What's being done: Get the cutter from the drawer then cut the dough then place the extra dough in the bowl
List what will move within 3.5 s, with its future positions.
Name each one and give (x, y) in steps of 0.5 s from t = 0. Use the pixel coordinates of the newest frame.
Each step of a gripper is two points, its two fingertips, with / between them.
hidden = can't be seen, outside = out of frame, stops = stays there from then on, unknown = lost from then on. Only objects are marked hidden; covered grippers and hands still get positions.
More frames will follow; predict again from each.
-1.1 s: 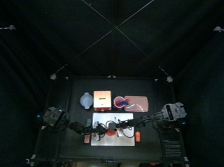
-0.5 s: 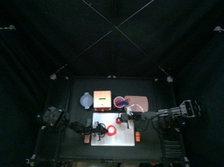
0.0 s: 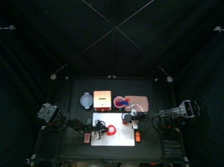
red dough ring: (111, 130) (111, 130) (111, 130) (111, 130) (111, 130) (106, 124) (94, 110) (85, 98)
left gripper: (109, 131)/(109, 129) (108, 131)/(108, 128) (107, 132)/(107, 127) (107, 132)/(107, 127) (108, 130)/(107, 128) (104, 123)/(103, 122) (93, 109)/(92, 108) (84, 98)/(83, 97)

